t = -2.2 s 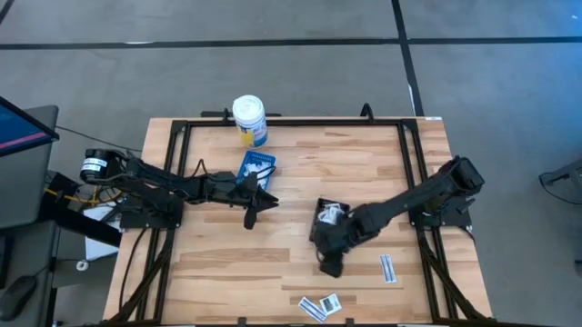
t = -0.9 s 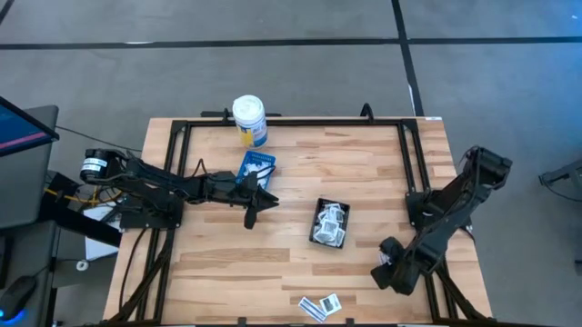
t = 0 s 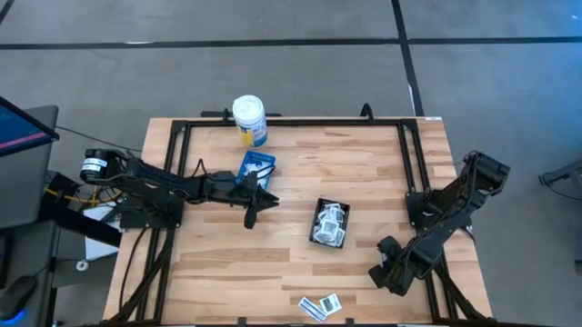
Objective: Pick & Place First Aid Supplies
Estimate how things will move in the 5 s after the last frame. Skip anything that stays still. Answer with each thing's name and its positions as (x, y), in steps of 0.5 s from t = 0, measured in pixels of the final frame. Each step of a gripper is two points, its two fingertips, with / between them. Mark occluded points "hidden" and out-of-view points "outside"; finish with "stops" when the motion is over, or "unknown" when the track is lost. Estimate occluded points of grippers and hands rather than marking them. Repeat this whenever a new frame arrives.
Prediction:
blue and white bandage packet: (386, 266) (356, 251) (328, 216) (298, 203) (285, 207) (283, 208) (282, 196) (256, 176) (255, 174) stops
robot's left gripper: (279, 200)/(279, 204) (279, 200)/(279, 204) (279, 200)/(279, 204) (280, 201)/(280, 205) (281, 204)/(281, 208) (282, 205)/(282, 205) (281, 195)/(281, 195) (257, 169)/(258, 169) (256, 169)/(256, 169) (259, 175)/(259, 175) (250, 169)/(251, 169)
robot's right gripper: (386, 265)/(386, 265) (367, 264)/(367, 264) (331, 206)/(331, 205) (295, 207)/(295, 207) (286, 209)/(287, 209) (285, 214)/(285, 213) (284, 222)/(288, 215) (285, 230)/(289, 223) stops

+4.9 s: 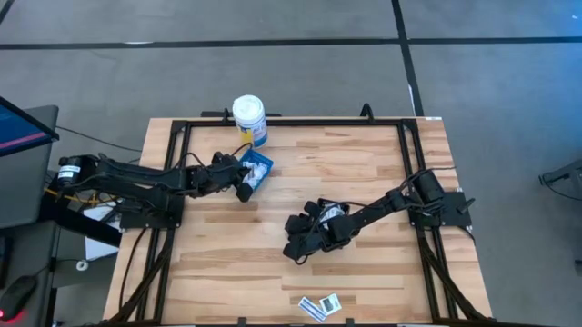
blue and white bandage packet: (252, 174) (252, 175) (263, 184) (268, 189) (273, 194) (272, 194) (271, 193) (267, 188) (259, 177) (255, 170) (255, 170)
robot's left gripper: (251, 169)/(251, 169) (250, 169)/(254, 173) (258, 174)/(261, 178) (260, 182)/(262, 187) (277, 198)/(278, 206) (275, 197)/(277, 204) (276, 199)/(276, 200) (276, 194)/(276, 194) (257, 173)/(258, 174) (250, 161)/(253, 164) (253, 166)/(257, 171)
robot's right gripper: (285, 229)/(289, 222) (284, 229)/(288, 222) (275, 248)/(277, 241) (308, 283)/(309, 275) (326, 302)/(326, 293) (322, 299)/(323, 290) (322, 299)/(323, 290) (322, 299)/(323, 290) (325, 305)/(327, 296) (324, 306)/(327, 298) (326, 308)/(330, 301)

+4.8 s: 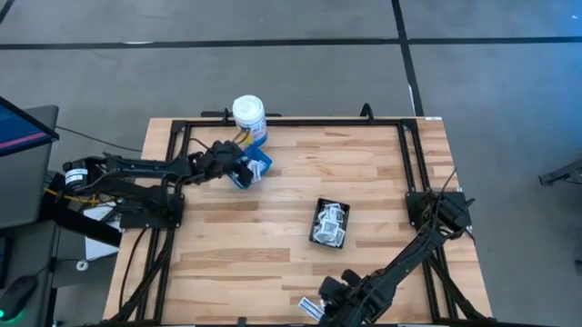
blue and white bandage packet: (312, 310) (312, 309) (313, 306) (312, 304) (311, 297) (309, 292) (309, 292) (309, 292) hidden hidden hidden
square white wipe packet: (329, 304) (329, 304) (329, 302) (328, 293) (326, 260) (325, 235) (329, 235) stops
robot's left gripper: (245, 153)/(250, 158) (258, 176)/(260, 181) (260, 174)/(262, 178) (260, 174)/(262, 179) (260, 174)/(262, 179) (259, 175)/(261, 180) (259, 186)/(260, 191) (266, 201)/(266, 207) stops
robot's right gripper: (326, 308)/(329, 300) (329, 307)/(334, 301) (333, 301)/(338, 296) (334, 295)/(334, 295) (339, 242)/(339, 242) (329, 229)/(332, 225) (313, 284)/(316, 278) (316, 286)/(320, 279) (315, 277)/(316, 276) (307, 277)/(307, 276) (311, 292)/(311, 284)

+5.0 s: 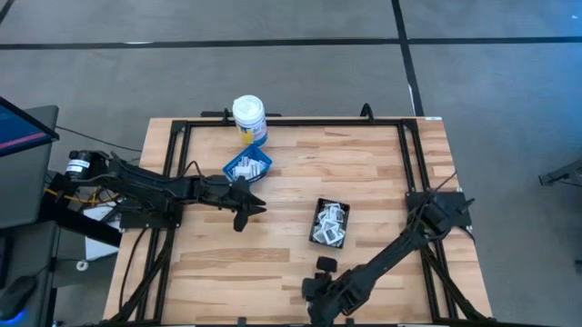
blue and white bandage packet: hidden hidden hidden (285, 227) (278, 224) (272, 220) (266, 217) (266, 216) (263, 205) (248, 172) (248, 171)
robot's left gripper: (266, 205)/(266, 210) (266, 205)/(266, 210) (266, 205)/(266, 210) (266, 214)/(266, 219) (267, 213)/(268, 219) (267, 217)/(268, 222) (268, 217)/(269, 222) (269, 219)/(269, 219) (266, 207)/(266, 208) (251, 168)/(251, 168) (245, 168)/(248, 171)
robot's right gripper: (311, 292)/(311, 284) (311, 290)/(312, 279) (308, 274)/(308, 272) (286, 215)/(287, 214) (273, 213)/(273, 213) (276, 213)/(276, 213) (271, 215)/(271, 214) (269, 217)/(271, 215) (272, 228)/(274, 222) stops

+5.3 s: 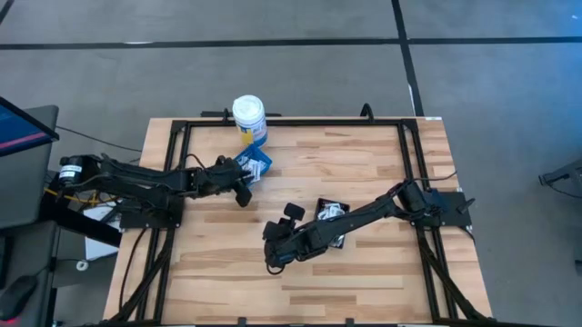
blue and white bandage packet: (255, 171) (253, 166) (262, 175) (263, 177) (264, 177) (265, 176) (268, 181) (271, 188) (272, 190) (273, 195) (274, 200)
blue and white bandage packet: (247, 171) (246, 163) (243, 159) (240, 160) (239, 160) (238, 159) (237, 157) (236, 157) (238, 159) (243, 163) (247, 166)
blue plastic basket: (247, 167) (243, 162) (238, 161) (236, 161) (235, 160) (234, 159) (233, 158) (233, 158) (236, 159) (241, 162) (246, 164)
robot's left gripper: (251, 172)/(254, 176) (253, 172)/(256, 176) (252, 168)/(255, 171) (265, 186)/(267, 190) (268, 183)/(271, 191) (265, 181)/(267, 185) (267, 178)/(267, 179) (257, 180)/(257, 180) (269, 189)/(272, 195) (270, 189)/(271, 192) (272, 203)/(272, 204)
robot's right gripper: (272, 230)/(274, 225) (271, 230)/(274, 224) (274, 229)/(276, 224) (295, 236)/(296, 230) (326, 237)/(328, 231) (323, 232)/(324, 226) (322, 233)/(323, 227) (322, 233)/(323, 227) (320, 225)/(322, 220) stops

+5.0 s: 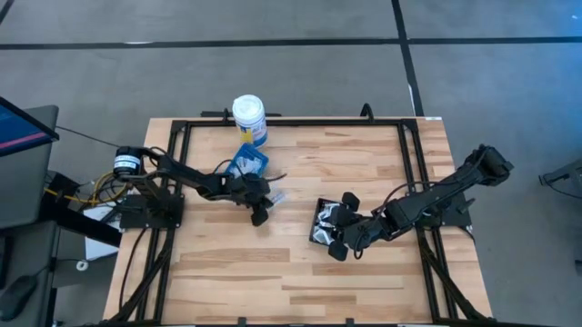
blue and white bandage packet: (274, 200) (275, 211) (276, 210) (277, 208) (277, 205) (265, 185) (253, 176) (247, 179) stops
robot's left gripper: (272, 203)/(272, 204) (272, 206)/(272, 207) (270, 208)/(271, 214) (273, 205)/(275, 212) (272, 209)/(273, 209) (264, 190)/(264, 190) (241, 177)/(243, 180) (247, 181)/(249, 185) (237, 179)/(239, 183) (231, 178)/(232, 183) (230, 172)/(232, 176)
robot's right gripper: (320, 226)/(322, 221) (320, 227)/(322, 221) (320, 227)/(321, 221) (320, 227)/(321, 221) (320, 227)/(322, 221) (320, 226)/(322, 220) (320, 226)/(322, 220) (320, 226)/(322, 220) (320, 221)/(322, 215) (322, 221)/(323, 216) (337, 201)/(339, 196)

